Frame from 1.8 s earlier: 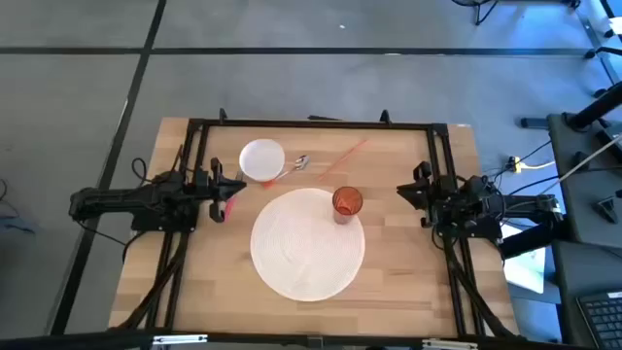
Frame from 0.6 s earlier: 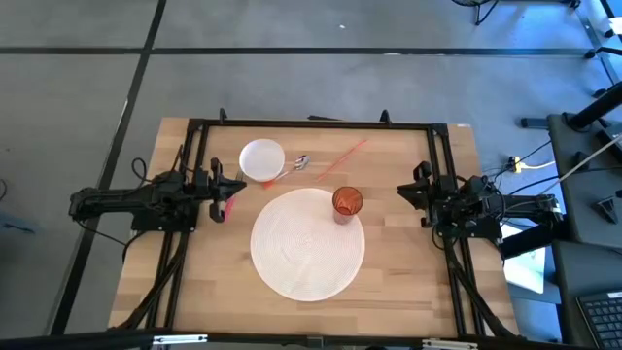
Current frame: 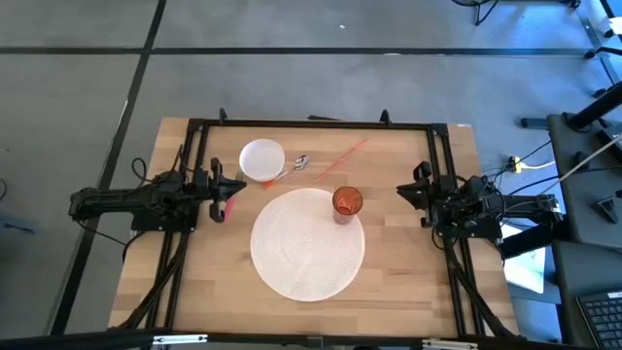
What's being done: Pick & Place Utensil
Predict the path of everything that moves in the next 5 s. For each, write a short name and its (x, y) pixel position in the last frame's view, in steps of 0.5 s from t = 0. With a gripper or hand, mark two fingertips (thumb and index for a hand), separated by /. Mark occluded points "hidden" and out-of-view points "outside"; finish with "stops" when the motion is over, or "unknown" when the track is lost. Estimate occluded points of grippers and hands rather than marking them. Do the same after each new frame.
robot's left gripper: (246, 184)/(246, 184) (246, 184)/(246, 184) (246, 184)/(246, 184) (246, 184)/(246, 184) (246, 184)/(246, 184) (241, 178)/(241, 178) (241, 166)/(241, 166) (240, 163)/(241, 163) (253, 134)/(253, 134) (268, 143)/(268, 143) (263, 156)/(266, 163)

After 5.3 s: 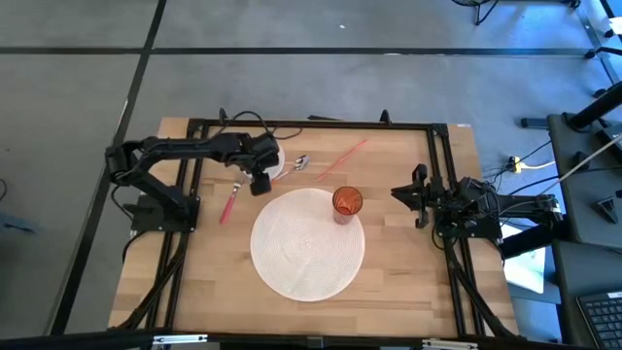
white bowl: (261, 159) (261, 159) (259, 157) (264, 154) (288, 199) (302, 228) (309, 238) stops
robot's left gripper: (265, 167)/(267, 178) (264, 168)/(266, 179) (265, 169)/(266, 173) (269, 174)/(269, 174) (280, 230)/(280, 231) (293, 253)/(293, 254) (298, 260)/(298, 260) (299, 261)/(297, 265) (300, 229)/(296, 235) (286, 162)/(286, 163) (267, 159)/(267, 159)

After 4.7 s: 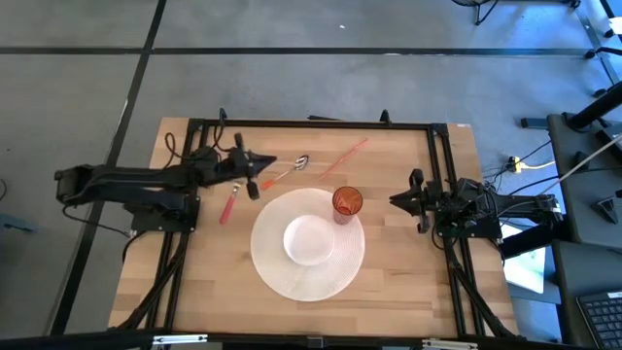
robot's left gripper: (275, 158)/(275, 158) (267, 165)/(267, 165) (253, 176)/(253, 176) (247, 172)/(247, 172) (246, 164)/(246, 164) stops
robot's right gripper: (390, 202)/(390, 199) (390, 202)/(389, 199) (390, 202)/(389, 199) (390, 202)/(389, 199) (388, 195)/(388, 194) (377, 191)/(377, 189) (349, 212)/(347, 200) (347, 230)/(344, 215) (344, 227)/(341, 213) (346, 222)/(344, 207) (348, 218)/(346, 206)

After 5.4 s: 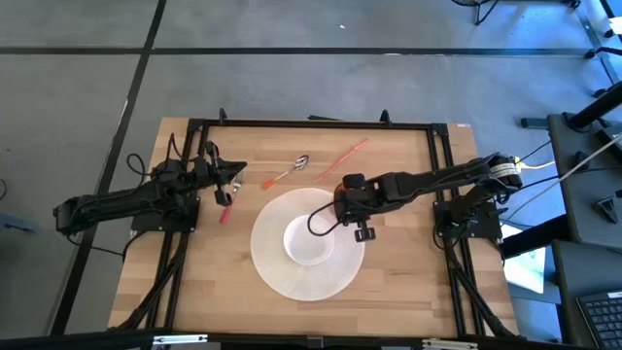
red translucent cup: (348, 202) (358, 200) (360, 201) hidden hidden (363, 202) stops
robot's right gripper: (345, 212)/(345, 210) (357, 212)/(357, 211) (359, 214)/(359, 213) (358, 219)/(357, 217) (361, 222)/(360, 212) (347, 217)/(344, 205) (383, 205)/(383, 204) (396, 210)/(396, 209) (395, 205)/(395, 204) stops

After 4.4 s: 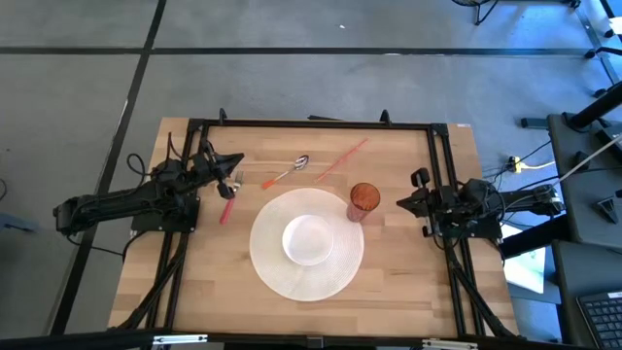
human hand: outside outside outside outside outside outside (395, 336)/(398, 327) (369, 340)/(378, 333) (344, 344)/(357, 339) stops
robot's right gripper: (396, 204)/(396, 203) (392, 202)/(392, 202) (391, 203)/(391, 202) (391, 204)/(391, 203) (393, 175)/(393, 174) (383, 131)/(383, 131) (359, 127)/(359, 127) (330, 143)/(327, 137) (329, 168)/(323, 158) (326, 178)/(320, 168) (326, 178)/(321, 168)

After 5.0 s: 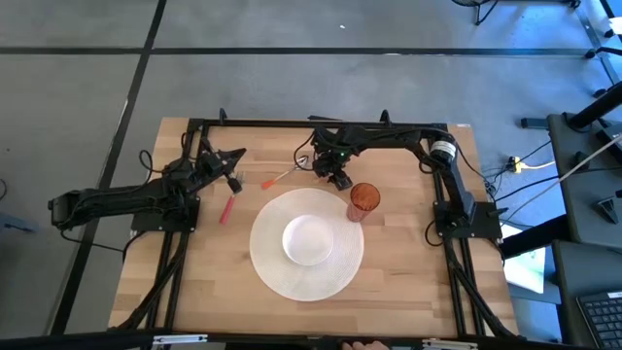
pink straw: (342, 160) (340, 157) (338, 149) (341, 152) (354, 174) (360, 187) (360, 194) (357, 194) stops
robot's left gripper: (245, 149)/(246, 149) (246, 149)/(246, 149) (246, 149)/(246, 150) (252, 160)/(252, 160) stops
robot's right gripper: (326, 178)/(321, 168) (325, 174)/(323, 172) (316, 153)/(316, 153) (297, 140)/(297, 140) (349, 153)/(349, 153) (357, 168)/(357, 168) (350, 175)/(350, 175) (342, 183)/(343, 180) (359, 174)/(361, 165) (376, 160)/(376, 159) (383, 163)/(383, 163)

